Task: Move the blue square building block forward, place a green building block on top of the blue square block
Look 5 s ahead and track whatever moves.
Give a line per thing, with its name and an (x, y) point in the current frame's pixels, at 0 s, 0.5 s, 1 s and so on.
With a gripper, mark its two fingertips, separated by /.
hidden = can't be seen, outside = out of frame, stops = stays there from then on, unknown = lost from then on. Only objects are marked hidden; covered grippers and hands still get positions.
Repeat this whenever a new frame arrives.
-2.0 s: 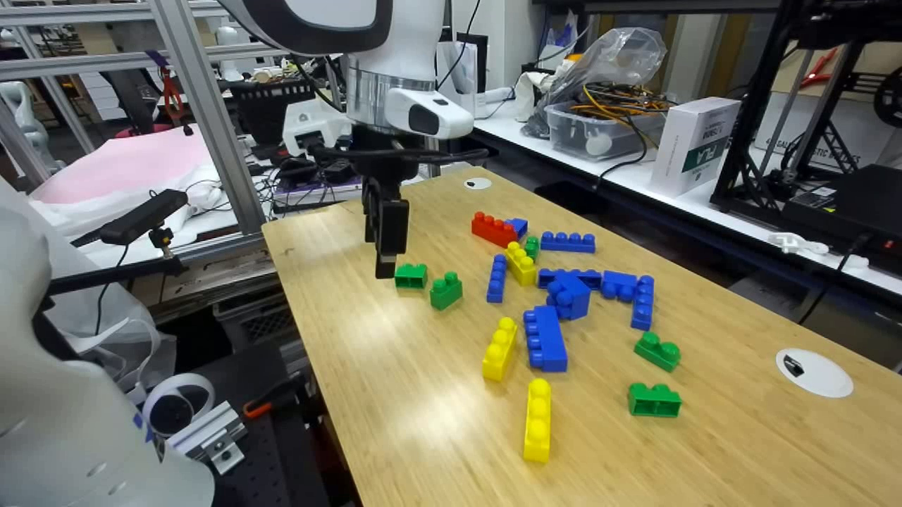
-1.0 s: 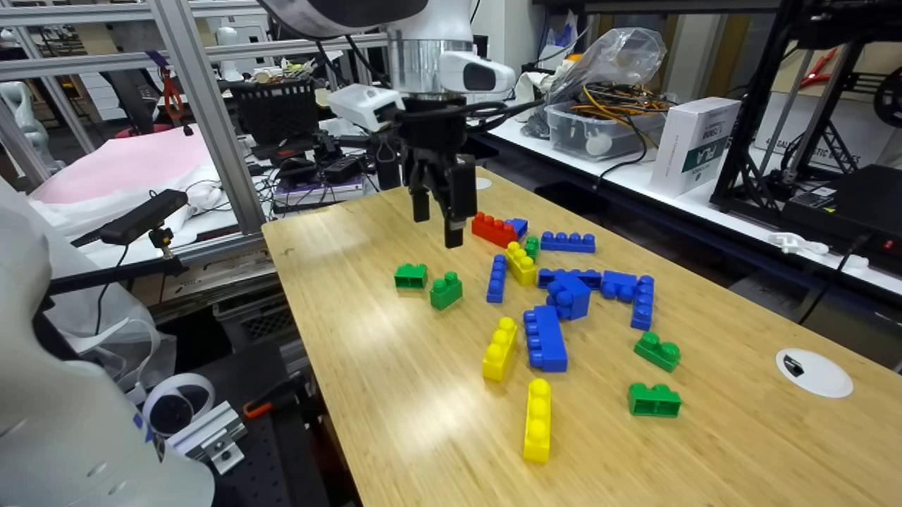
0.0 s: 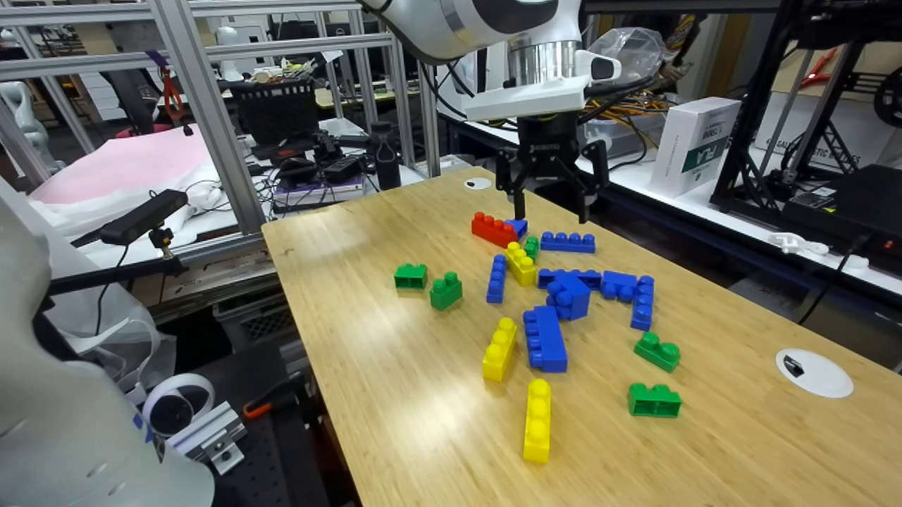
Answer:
gripper: (583, 221)/(525, 220) (583, 219)/(525, 218) (569, 232)/(517, 224) (589, 252)/(541, 240) (600, 267)/(558, 247) (592, 284)/(557, 260) (587, 289)/(556, 264) (586, 289)/(556, 263) (585, 293)/(555, 267) (582, 300)/(553, 274) (578, 299)/(556, 279)

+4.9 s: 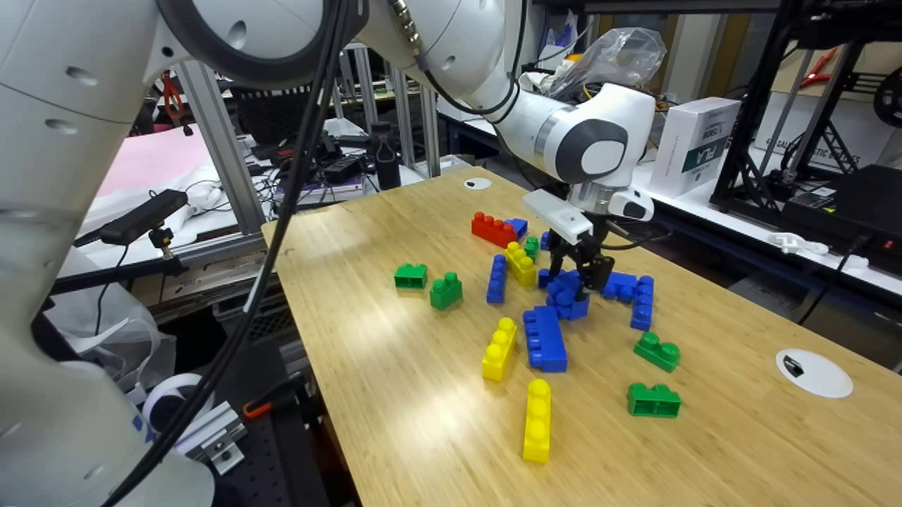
blue square block: (568, 296) (567, 293) (538, 267) (507, 238) (458, 241) (424, 262) (415, 293) (424, 315) (428, 332) (422, 340) (421, 345)
gripper: (580, 300)/(554, 276) (577, 298)/(556, 280) (573, 266)/(548, 251) (525, 235)/(496, 223) (477, 238)/(445, 226) (443, 258)/(410, 245) (434, 290)/(402, 276) (446, 312)/(414, 297) (450, 331)/(420, 314) (444, 339)/(413, 321) (443, 344)/(412, 327)

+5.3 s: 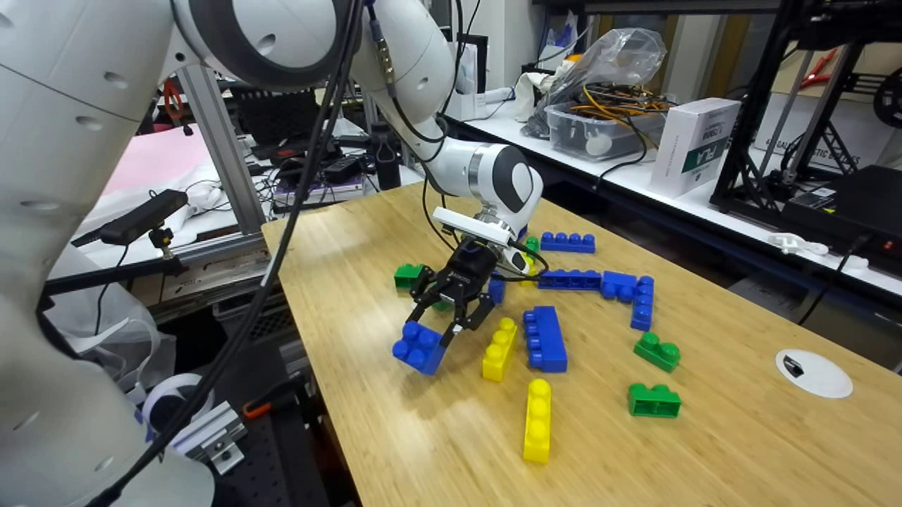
blue square block: (420, 348) (422, 351) (428, 350) (432, 349) (437, 359) stops
gripper: (442, 345)/(412, 328) (444, 347)/(413, 332) (451, 346)/(419, 333) (454, 343)/(421, 331) (462, 339)/(417, 324) (483, 313)/(438, 301) (497, 267)/(450, 262) (506, 252)/(459, 251) (502, 254)/(458, 248) (473, 246)/(434, 236) (465, 270)/(428, 256)

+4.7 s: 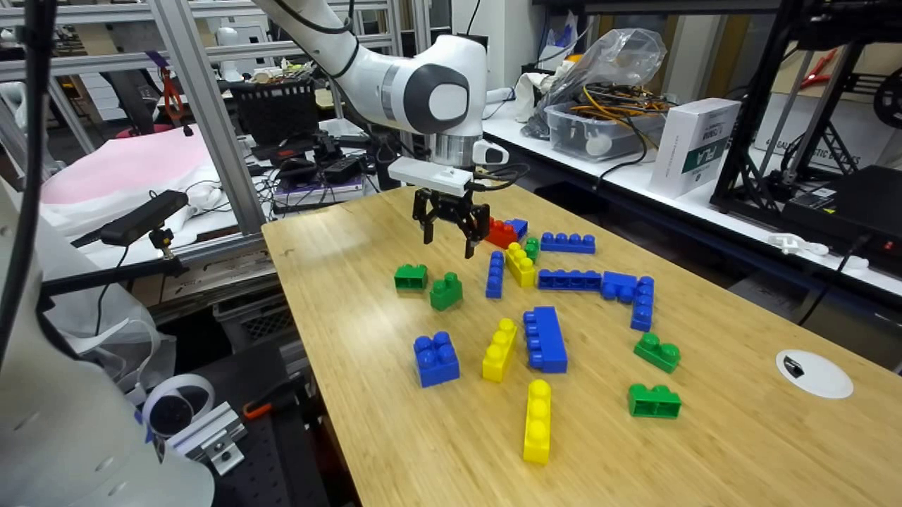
gripper: (469, 254)/(430, 242) (465, 275)/(427, 260) (465, 273)/(428, 259) (466, 278)/(429, 263) (467, 286)/(431, 271) (463, 287)/(428, 272) (461, 291)/(430, 276) (452, 292)/(439, 285) (449, 292)/(437, 286) (448, 289)/(434, 285) (449, 281)/(433, 279)

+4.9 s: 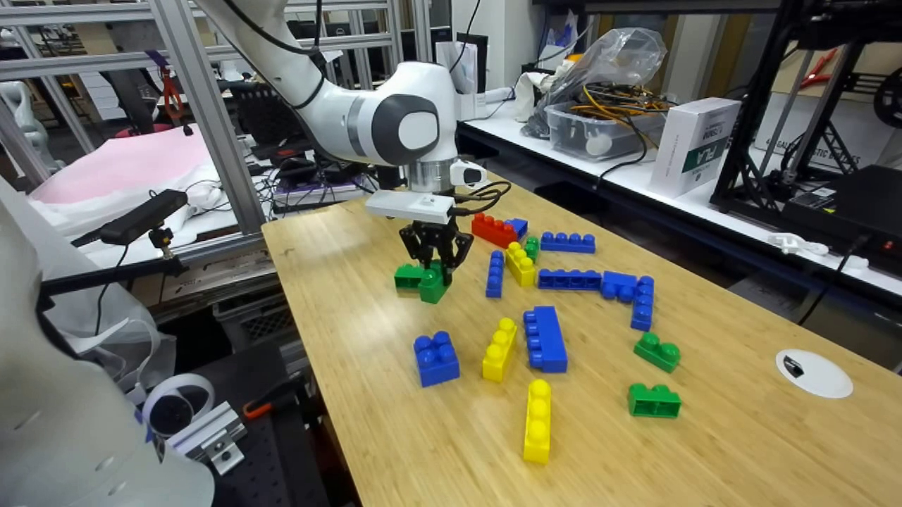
green two-stud block: (434, 282) (437, 291) (439, 300) (442, 309) (444, 315) (444, 317) (444, 316) (443, 313) (445, 314) (447, 320) (447, 327)
gripper: (447, 282)/(432, 279) (453, 286)/(434, 285) (451, 300)/(431, 299) (452, 307)/(432, 308) (453, 314)/(432, 316) (454, 314)/(433, 316) (454, 314)/(433, 316) (451, 311)/(431, 313) (453, 311)/(434, 315) (455, 315)/(437, 319) (456, 324)/(437, 328)

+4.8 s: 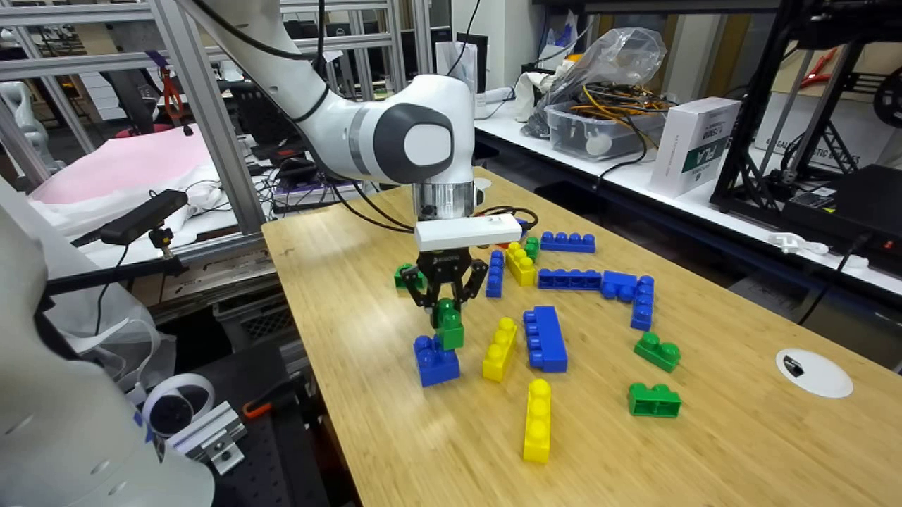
gripper: (456, 321)/(437, 325) (454, 326)/(435, 330) (449, 327)/(430, 330) (446, 328)/(428, 331) (449, 325)/(431, 330) (450, 324)/(431, 329) (462, 315)/(419, 327) (468, 299)/(419, 313) (460, 277)/(410, 282) (453, 270)/(407, 261) (449, 267)/(413, 248)

